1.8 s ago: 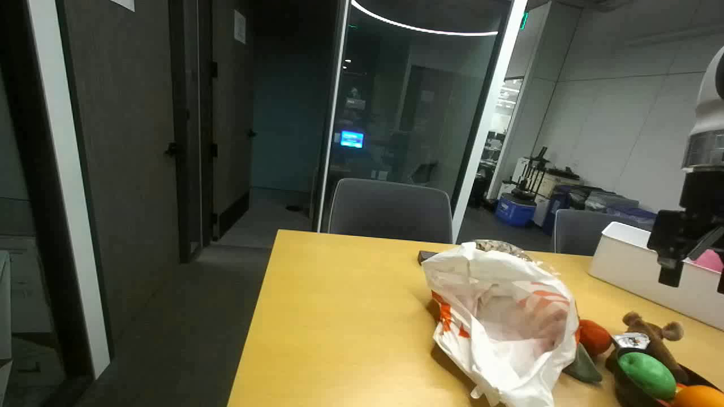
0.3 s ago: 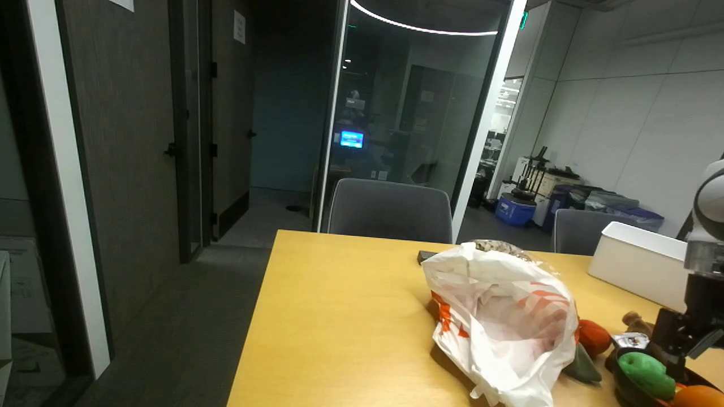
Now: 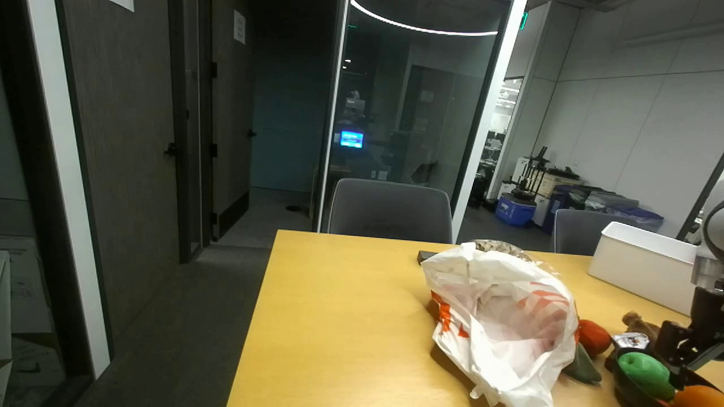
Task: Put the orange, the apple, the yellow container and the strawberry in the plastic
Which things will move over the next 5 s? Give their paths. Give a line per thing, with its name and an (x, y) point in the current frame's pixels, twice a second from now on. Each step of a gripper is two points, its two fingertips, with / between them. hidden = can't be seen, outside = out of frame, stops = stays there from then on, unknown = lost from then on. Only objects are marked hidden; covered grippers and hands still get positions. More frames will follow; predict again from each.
orange: (698, 404) (701, 405) (705, 402) (694, 359) (635, 317) (577, 298) (542, 299) (532, 308) (521, 313) (509, 318) (501, 321)
gripper: outside/(679, 388) outside/(672, 399) outside/(680, 399) outside/(673, 353) (659, 308)/(619, 305) (586, 289)/(554, 291) (554, 297)/(521, 299) (550, 303)/(515, 303) (571, 300)/(528, 296) (692, 326)/(633, 317) (712, 362)/(648, 346)

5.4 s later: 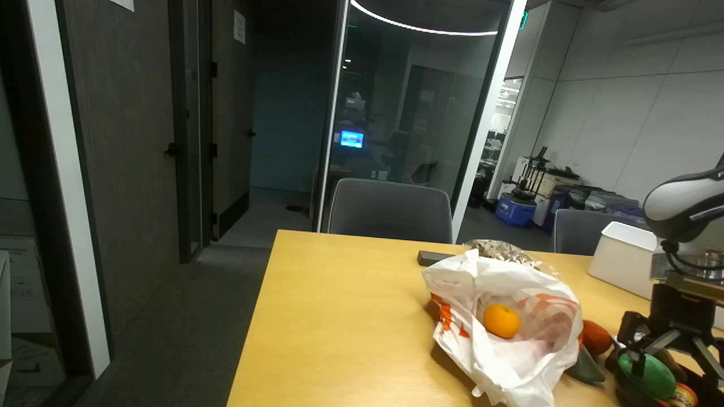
green apple: (647, 374) (650, 376) (649, 374) (651, 369) (661, 351) (641, 326) (559, 314) (534, 316) (533, 311) (540, 324) (540, 325)
yellow container: (679, 397) (679, 397) (678, 398) (673, 398) (659, 392) (652, 387) stops
gripper: (706, 399)/(641, 378) outside/(632, 380) (683, 398)/(626, 365) (671, 392)/(627, 366) (706, 373)/(658, 346) (678, 334)/(634, 315) (583, 319)/(548, 313) (555, 321)/(520, 317) (553, 317)/(518, 313) (562, 317)/(518, 312) (567, 322)/(520, 315)

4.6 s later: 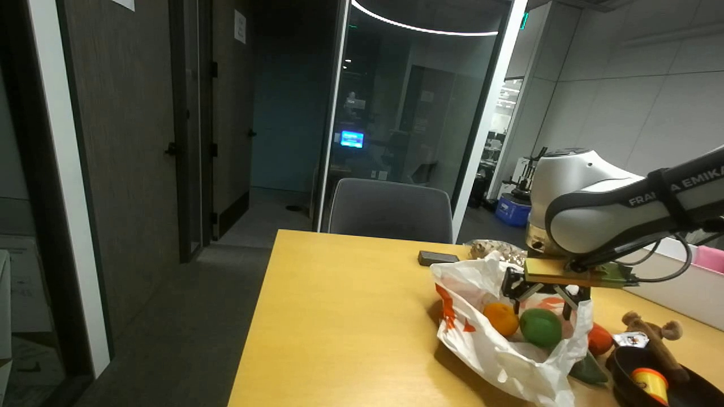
yellow container: (652, 386) (653, 387) (648, 384) (648, 384) (648, 384) (648, 384) (644, 382) (655, 364) (669, 343) (620, 315) (565, 305)
gripper: (563, 316)/(517, 311) (577, 321)/(529, 314) (671, 308)/(615, 291) (708, 349)/(642, 325) (701, 401)/(633, 369) (681, 403)/(621, 368) (661, 404)/(619, 378) (654, 394)/(628, 378) (687, 363)/(658, 348) (652, 324)/(625, 314) (580, 312)/(558, 309)

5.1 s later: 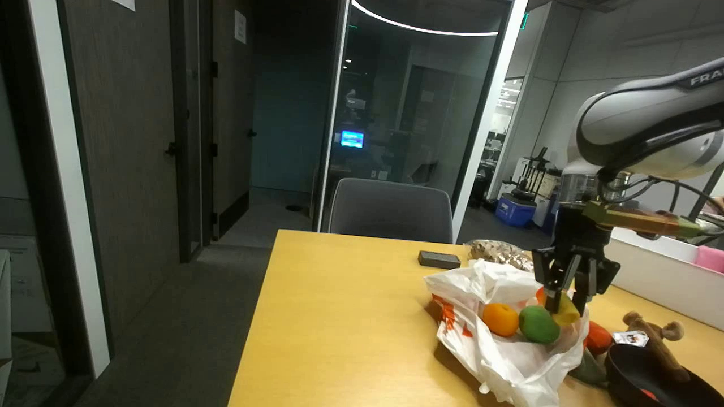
yellow container: (558, 306) (537, 321) (527, 336) stops
red strawberry: (646, 398) (646, 398) (646, 398) (646, 398) (646, 398) (646, 398) (646, 398) (641, 395) (631, 390) (643, 375) (658, 358)
gripper: (575, 314)/(554, 311) (549, 328)/(529, 325) (545, 336)/(518, 332) (583, 323)/(537, 313) (653, 302)/(604, 281) (685, 340)/(624, 314) (702, 395)/(634, 363) (678, 406)/(616, 370) outside/(608, 380) outside/(617, 397) outside/(631, 386)

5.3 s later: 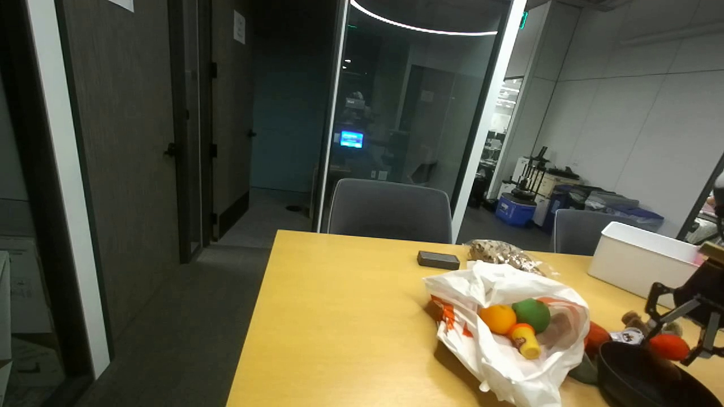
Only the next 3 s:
red strawberry: (669, 347) (632, 289) (572, 305) (548, 329) (545, 344) (552, 356) (552, 356)
gripper: (683, 366)/(650, 345) (640, 303)/(609, 287) (574, 317)/(546, 306) (556, 338)/(531, 331) (557, 342)/(522, 333) (595, 322)/(548, 303) (643, 294)/(595, 267)

